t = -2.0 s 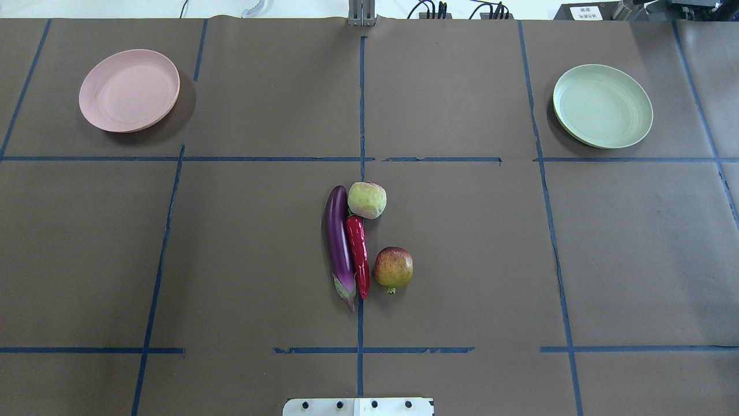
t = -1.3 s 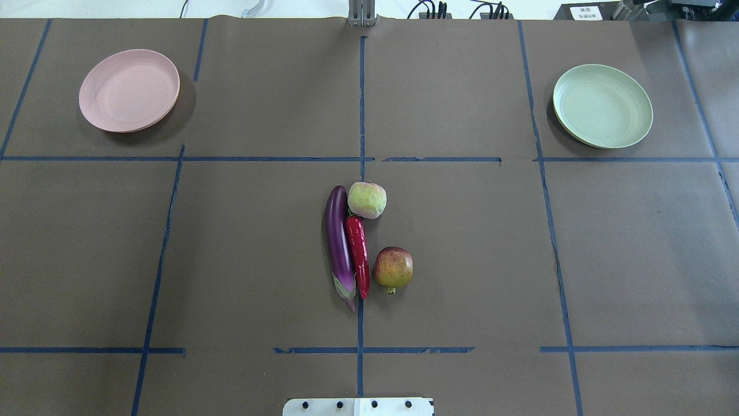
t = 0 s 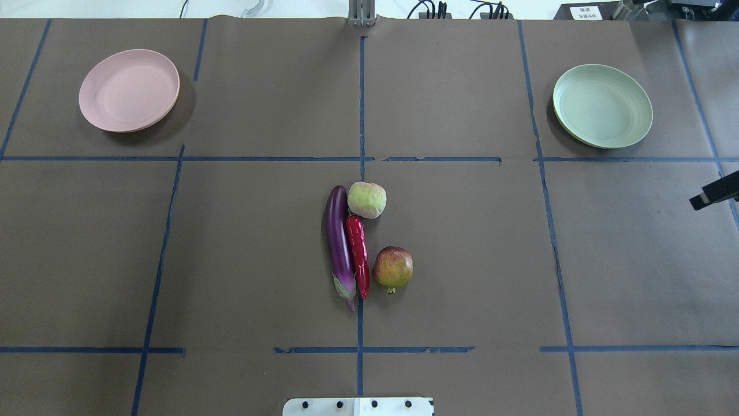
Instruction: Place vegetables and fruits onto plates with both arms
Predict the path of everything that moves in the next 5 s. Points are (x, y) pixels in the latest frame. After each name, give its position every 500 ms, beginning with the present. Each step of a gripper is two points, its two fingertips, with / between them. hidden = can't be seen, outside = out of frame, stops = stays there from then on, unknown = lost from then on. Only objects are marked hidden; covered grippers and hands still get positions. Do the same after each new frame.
red-green pomegranate: (394, 268) (394, 268) (394, 268) (394, 268) (394, 268) (421, 242) (523, 158) (595, 103) (610, 102) (601, 111) (590, 92)
robot's right gripper: (674, 205)/(712, 197) (488, 217)/(530, 218) (395, 229)/(440, 233) (375, 254)/(420, 253) (374, 264)/(417, 261) (396, 237)/(433, 237) (511, 133)/(548, 134) (580, 97)/(614, 97) (594, 103)/(628, 103) (572, 99)/(611, 99) (482, 114)/(523, 123)

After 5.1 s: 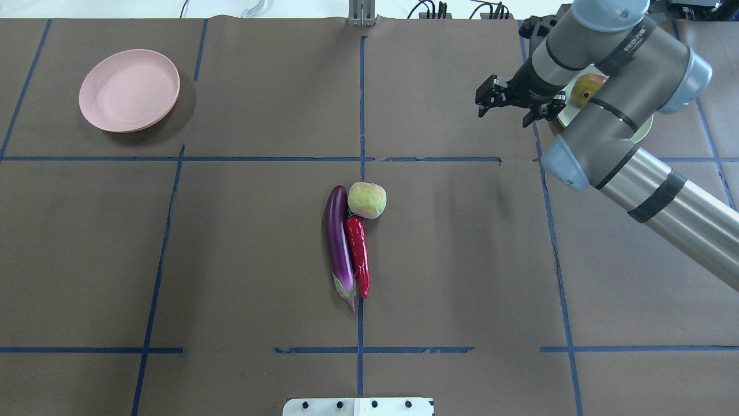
red-green pomegranate: (589, 90) (608, 83) (585, 100) stops
pale green peach: (367, 200) (367, 200) (367, 200) (367, 200) (367, 200) (367, 198) (367, 197) (431, 160) (530, 103) (623, 80) (633, 87)
robot's left gripper: outside outside outside outside outside outside outside (48, 192)/(89, 194) (165, 209)/(207, 212) (236, 220)/(279, 221) (257, 224)/(300, 225)
robot's right gripper: (472, 119)/(513, 128) (391, 154)/(432, 170) (359, 177)/(400, 191) (351, 183)/(391, 196) (344, 178)/(384, 191) (347, 189)/(387, 202) (352, 196)/(385, 206) (383, 158)/(418, 170) (505, 101)/(543, 108) (604, 81)/(641, 80) (618, 88)/(652, 87)

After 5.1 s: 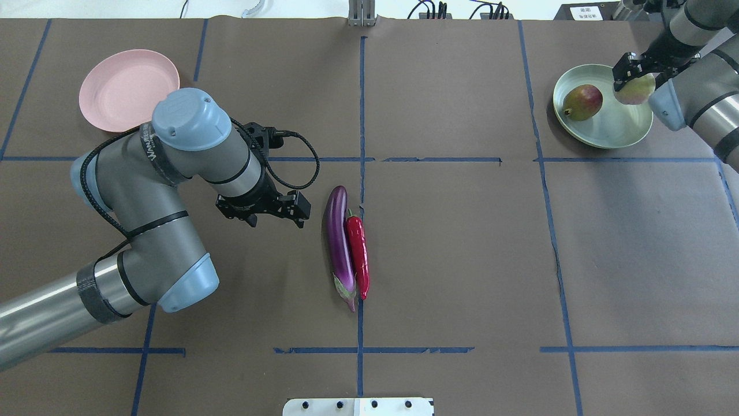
pale green peach: (634, 88) (623, 91) stops
purple eggplant: (339, 245) (339, 245) (339, 245) (339, 245) (335, 244) (276, 186) (192, 98) (131, 90) (115, 97) hidden hidden
robot's left gripper: (258, 224)/(301, 225) (275, 230)/(319, 231) (302, 234)/(344, 234) (310, 242)/(349, 242) (321, 251)/(344, 251) (296, 187)/(313, 186) (185, 104)/(202, 101) (111, 98)/(125, 95) (112, 107)/(126, 104) (104, 106)/(136, 101) (145, 101)/(185, 89)
robot's right gripper: (616, 89)/(650, 88) (605, 91)/(639, 89) (609, 67)/(648, 68) (613, 63)/(651, 65) (625, 53)/(663, 58) (650, 69)/(693, 75) (683, 117)/(728, 123) (665, 131)/(710, 140) (646, 138)/(691, 148) (635, 142)/(681, 153) (635, 142)/(681, 153)

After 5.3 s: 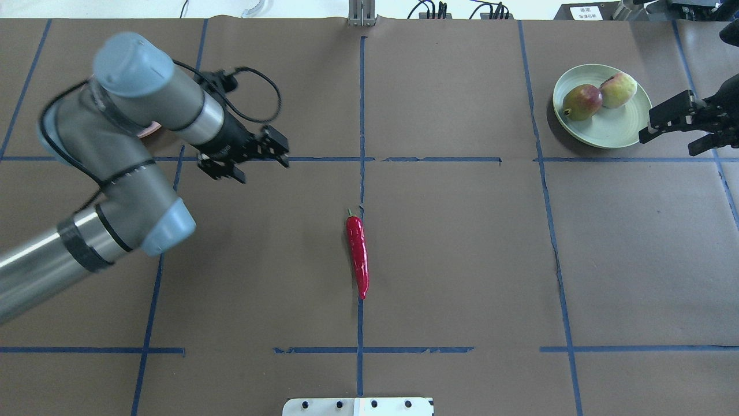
red chili pepper: (358, 255) (358, 255) (358, 254) (358, 247) (314, 203) (190, 112) (136, 89) (143, 95) stops
robot's left gripper: (242, 175)/(282, 162) (327, 238)/(369, 227) (342, 240)/(378, 232) (348, 226)/(365, 222) (275, 155)/(291, 150) (167, 84)/(182, 78) (123, 76)/(137, 69) (110, 78)/(144, 64) (76, 89)/(115, 74) outside/(40, 123) outside
robot's right gripper: (641, 140)/(687, 151) (659, 145)/(707, 156) (662, 146)/(711, 157) (664, 149)/(713, 160) (664, 149)/(713, 160) (664, 149)/(713, 159) (662, 147)/(711, 158) (665, 150)/(715, 160) (711, 162)/outside outside outside

